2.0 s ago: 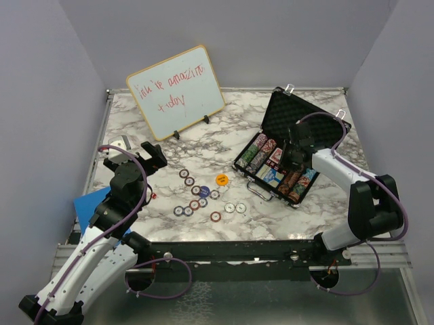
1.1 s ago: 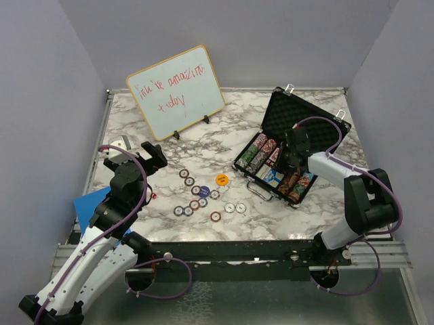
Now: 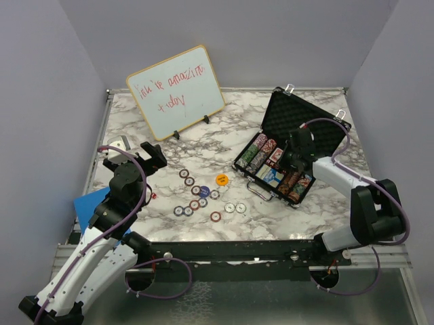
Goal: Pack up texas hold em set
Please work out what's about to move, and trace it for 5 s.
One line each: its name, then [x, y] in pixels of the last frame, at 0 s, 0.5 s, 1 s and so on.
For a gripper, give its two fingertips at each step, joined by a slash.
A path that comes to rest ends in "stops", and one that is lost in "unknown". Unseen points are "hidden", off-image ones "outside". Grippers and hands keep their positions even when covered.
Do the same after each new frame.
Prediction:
robot's right gripper: [277, 163]/[278, 164] [277, 164]/[281, 166] [276, 166]/[279, 167] [277, 163]/[283, 165] [278, 164]/[281, 165] [277, 157]/[282, 157] [273, 166]/[280, 162] [270, 166]/[274, 164] [269, 168]/[277, 164] [267, 169]/[277, 165] [266, 157]/[279, 152]

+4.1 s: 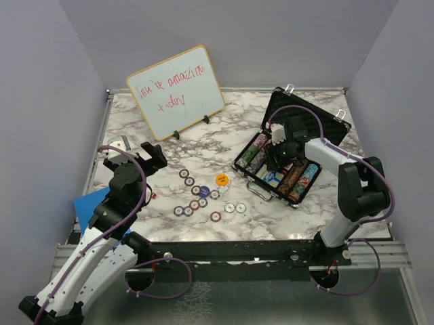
robot's left gripper: [134, 154]/[158, 145] [134, 154]/[158, 145] [134, 154]/[158, 145] [135, 154]/[159, 145] [136, 154]/[161, 145] [136, 154]/[161, 145] [136, 154]/[160, 145] [136, 154]/[160, 145] [136, 155]/[160, 145] [147, 179]/[167, 169] [146, 197]/[155, 188]
robot's right gripper: [269, 169]/[278, 165] [267, 169]/[277, 165] [266, 155]/[280, 150] [278, 161]/[283, 161] [278, 163]/[282, 165] [277, 165]/[281, 166] [277, 166]/[279, 166] [276, 164]/[280, 167] [277, 159]/[285, 162] [277, 153]/[286, 156] [277, 163]/[284, 166]

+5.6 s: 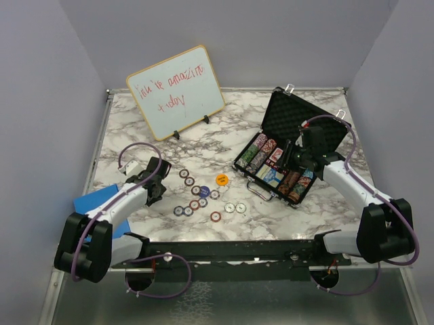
robot's left gripper: [150, 198]/[157, 191] [151, 195]/[154, 193] [191, 173]/[194, 172] [258, 167]/[262, 168] [275, 165]/[278, 167] [277, 166]/[280, 168] [278, 166]/[281, 168] [276, 165]/[283, 169] [275, 161]/[283, 166] [234, 143]/[247, 144] [201, 147]/[218, 146]
robot's right gripper: [277, 164]/[284, 166] [277, 164]/[284, 167] [290, 156]/[297, 159] [318, 161]/[326, 168] [327, 160]/[336, 167] [327, 161]/[336, 168] [327, 161]/[336, 168] [327, 161]/[336, 168] [323, 161]/[332, 167] [286, 167]/[297, 170] [273, 169]/[284, 169]

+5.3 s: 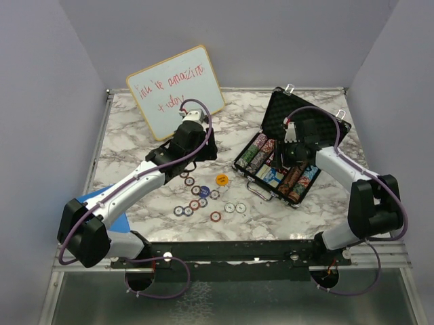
robot's left gripper: [199, 149]/[216, 148] [199, 151]/[215, 150] [198, 152]/[215, 152] [198, 152]/[215, 152] [198, 152]/[215, 152] [198, 152]/[215, 152] [198, 152]/[215, 152] [198, 153]/[215, 152] [198, 153]/[215, 153] [192, 151]/[210, 149] [156, 136]/[182, 128]
robot's right gripper: [272, 165]/[283, 164] [273, 167]/[280, 166] [270, 167]/[281, 166] [278, 160]/[282, 161] [280, 169]/[283, 170] [282, 169]/[284, 169] [284, 168]/[286, 169] [283, 166]/[287, 168] [280, 166]/[289, 170] [269, 154]/[280, 157] [219, 182]/[231, 179]

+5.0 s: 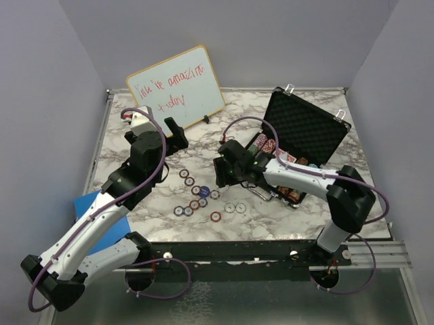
orange blind button: hidden [222, 179] [222, 179] [222, 180] hidden [241, 175] [234, 186] stops
robot's left gripper: [156, 136]/[181, 128] [152, 139]/[177, 131] [153, 142]/[178, 134] [153, 143]/[178, 134] [153, 143]/[178, 134] [154, 143]/[179, 135] [154, 143]/[179, 135] [156, 144]/[180, 136] [158, 147]/[183, 140] stops
robot's right gripper: [218, 182]/[231, 179] [215, 179]/[230, 176] [217, 181]/[228, 178] [219, 180]/[229, 178] [229, 164]/[239, 162] [267, 168]/[276, 169] [246, 173]/[259, 172] [226, 186]/[242, 181] [227, 191]/[241, 186] stops

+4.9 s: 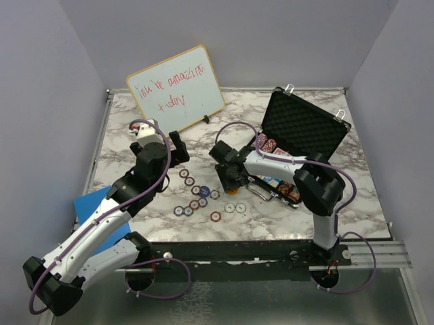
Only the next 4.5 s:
orange blind button: [232, 188] [241, 177] [258, 175] [271, 178] [272, 179] [273, 179] hidden hidden hidden hidden
robot's left gripper: [158, 149]/[183, 143] [157, 150]/[182, 143] [157, 150]/[182, 143] [157, 151]/[182, 144] [157, 151]/[182, 144] [149, 151]/[174, 142] [145, 152]/[170, 143] stops
robot's right gripper: [229, 190]/[237, 186] [232, 178]/[241, 174] [264, 171]/[274, 170] [266, 176]/[278, 175] [259, 174]/[274, 172] [211, 188]/[224, 182] [198, 196]/[212, 185] [198, 193]/[207, 186] stops

